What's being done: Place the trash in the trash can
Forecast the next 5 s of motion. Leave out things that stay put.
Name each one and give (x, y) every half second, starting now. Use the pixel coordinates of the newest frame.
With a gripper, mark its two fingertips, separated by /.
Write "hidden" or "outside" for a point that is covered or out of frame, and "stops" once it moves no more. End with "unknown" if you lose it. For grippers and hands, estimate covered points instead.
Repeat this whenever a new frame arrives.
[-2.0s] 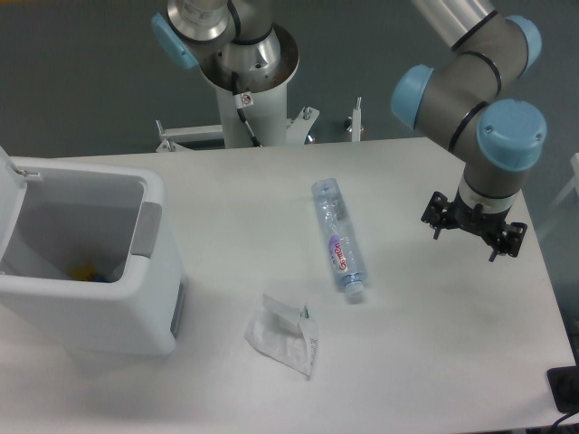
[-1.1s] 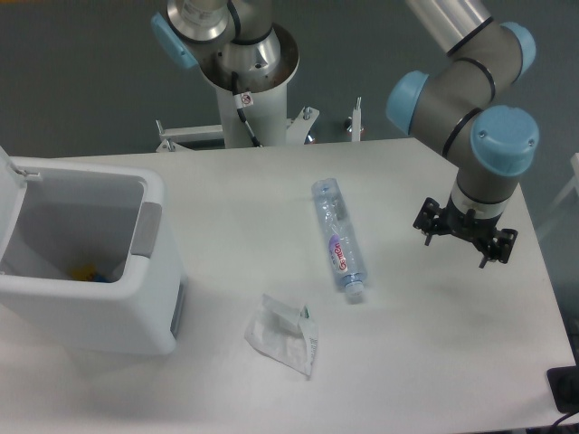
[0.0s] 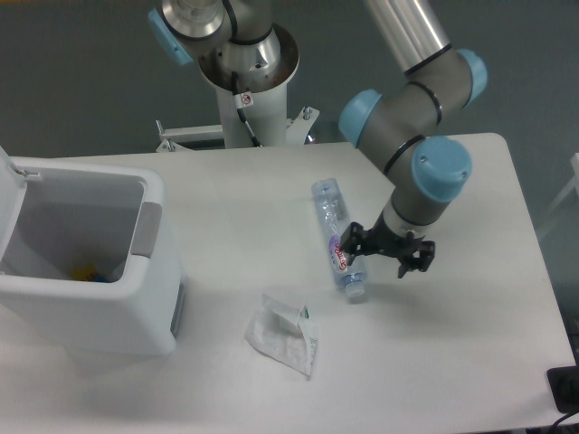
clear plastic bottle: (339, 238) (339, 238) (341, 237) (352, 242) (359, 254) (363, 267) (324, 263) (270, 238) (146, 186) (52, 203) (47, 245)
gripper: (407, 270)/(360, 258) (368, 272)/(322, 264) (364, 271)/(328, 265) (368, 276)/(335, 272) (385, 283)/(355, 280) (394, 296)/(365, 291) (344, 291)/(316, 277) (297, 250)/(269, 227) (147, 169)/(120, 133) (36, 209)/(15, 171) (63, 254)/(20, 181)

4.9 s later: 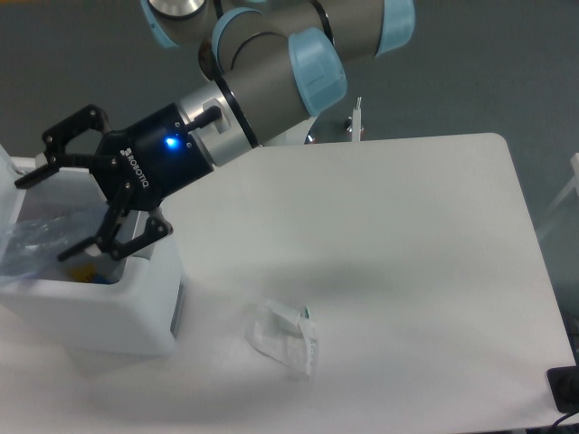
clear plastic bottle: (45, 243) (58, 260) (65, 271) stops
crumpled white wrapper: (284, 335) (284, 335) (284, 335) (284, 335) (284, 335) (283, 334) (281, 329) (286, 321) (306, 325) (279, 311) (238, 298)
gripper: (58, 255)/(20, 188) (149, 267)/(97, 196) (368, 305)/(310, 270) (389, 314)/(337, 306) (335, 327)/(286, 325) (316, 315)/(269, 316) (306, 316)/(280, 316) (300, 316)/(299, 316) (327, 322)/(327, 322) (323, 314)/(323, 314) (257, 280)/(257, 280)

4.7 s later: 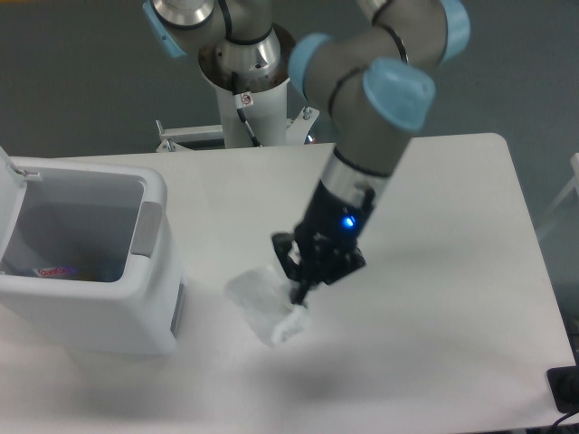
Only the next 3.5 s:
crumpled white wrapper: (267, 305) (214, 292) (162, 279) (109, 267) stops
gripper: (297, 300)/(297, 300) (220, 253)/(220, 253) (89, 218)/(88, 217) (115, 232)/(50, 189) (253, 265)/(188, 236) (421, 294)/(365, 274) (476, 296)/(420, 285) (487, 305)/(434, 282)

